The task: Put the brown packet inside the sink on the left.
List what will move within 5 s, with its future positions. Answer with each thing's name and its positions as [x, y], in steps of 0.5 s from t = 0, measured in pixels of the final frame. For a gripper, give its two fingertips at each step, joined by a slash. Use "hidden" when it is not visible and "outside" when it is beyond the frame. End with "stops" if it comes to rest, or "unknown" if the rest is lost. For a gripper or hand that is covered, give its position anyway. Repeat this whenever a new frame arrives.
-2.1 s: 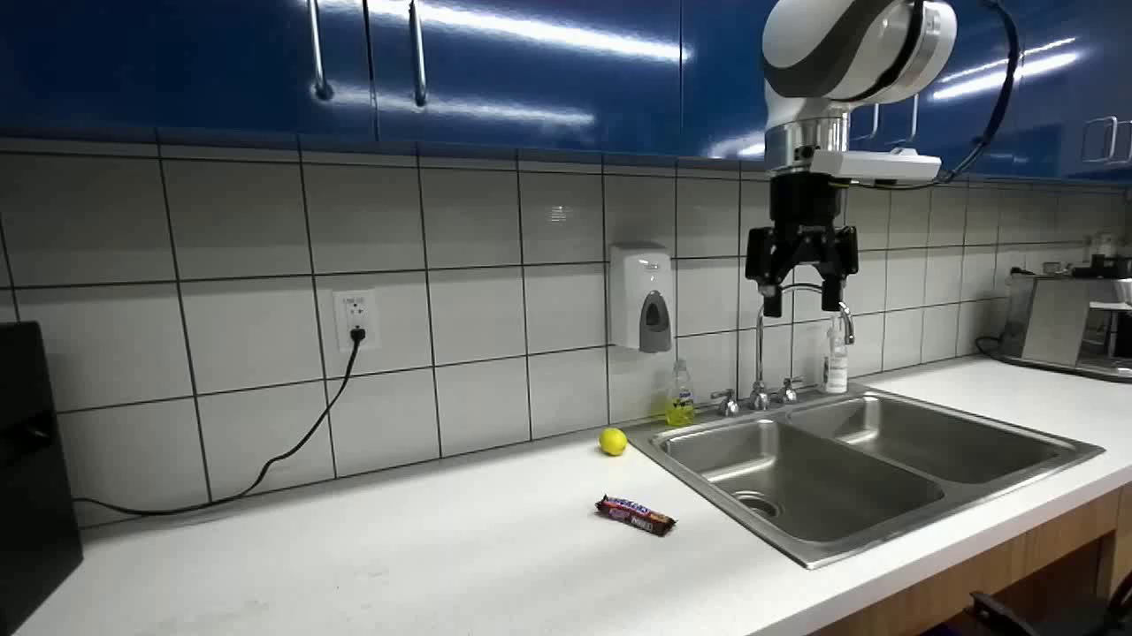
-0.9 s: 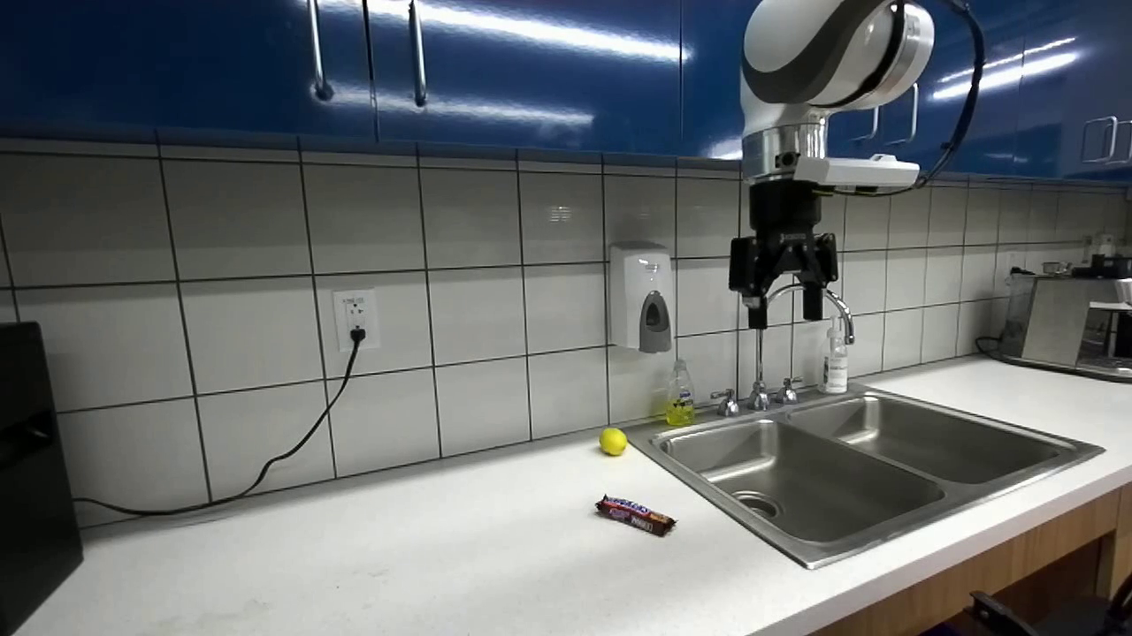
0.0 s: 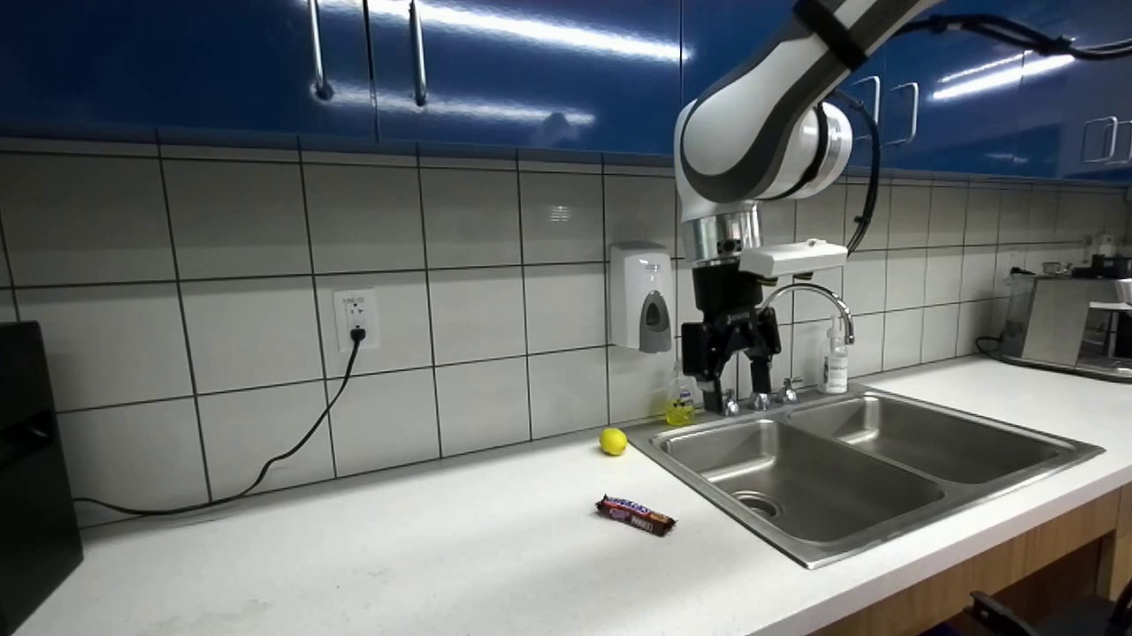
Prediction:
gripper: [759, 390]/[719, 408] [732, 444]/[692, 465] [694, 464]/[654, 484] [665, 474]/[626, 493] [654, 484]/[615, 502] [652, 488]/[614, 506] [646, 491]/[615, 509] stops

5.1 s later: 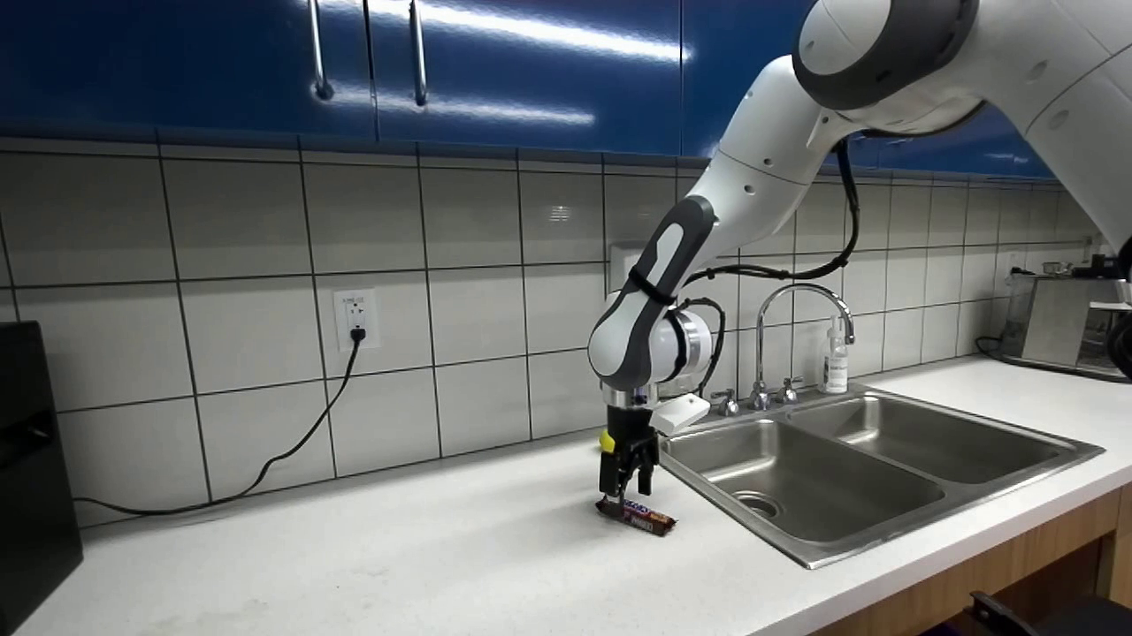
brown candy bar packet: [635, 516] [635, 516] [636, 515] [639, 508] [634, 489] [634, 462] [680, 448] [733, 445] [785, 444] [799, 470] [803, 499]
gripper: [642, 493]/[619, 515] [645, 498]/[623, 520] [644, 507]/[631, 521] [641, 513]/[637, 517] [636, 496]/[631, 499] [634, 464]/[628, 467] [678, 451]/[672, 453] [746, 443]/[740, 445] [792, 445]/[784, 446] [802, 471]/[795, 473] [808, 505]/[800, 507]

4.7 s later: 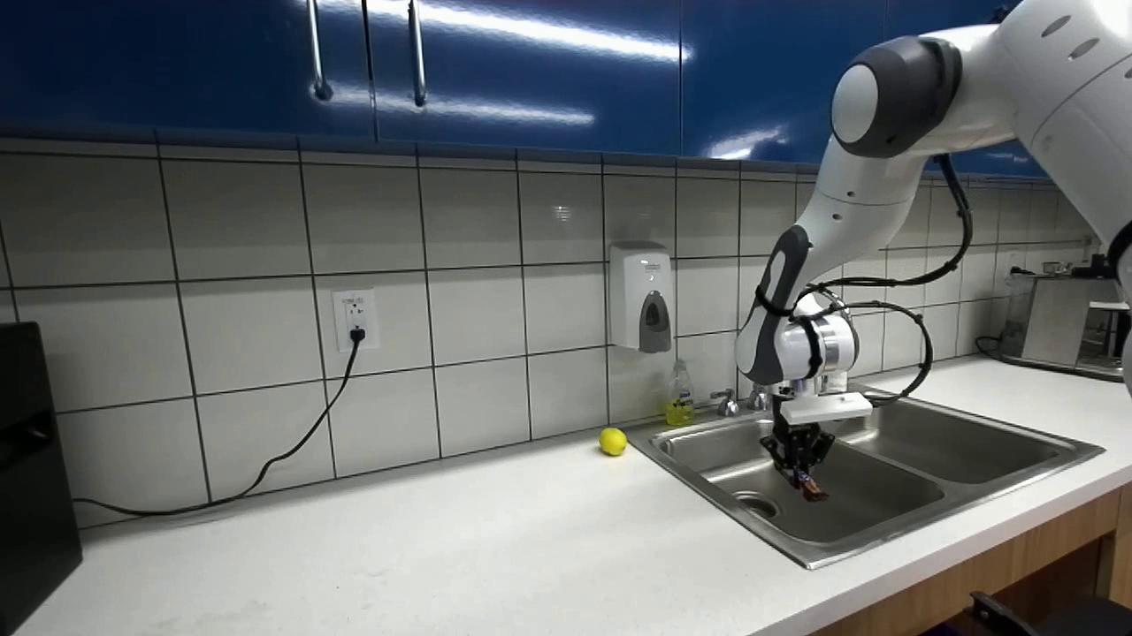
brown candy bar packet: [801, 481] [805, 509] [802, 519] [800, 527] stops
gripper: [804, 483]/[796, 485] [809, 513]/[801, 514] [809, 531]/[801, 532] [808, 538]/[801, 539] [811, 539]/[797, 542] [818, 526]/[781, 535] [805, 501]/[763, 510] [791, 473]/[751, 482] [787, 453]/[746, 461] [784, 441]/[740, 449] [804, 441]/[757, 449]

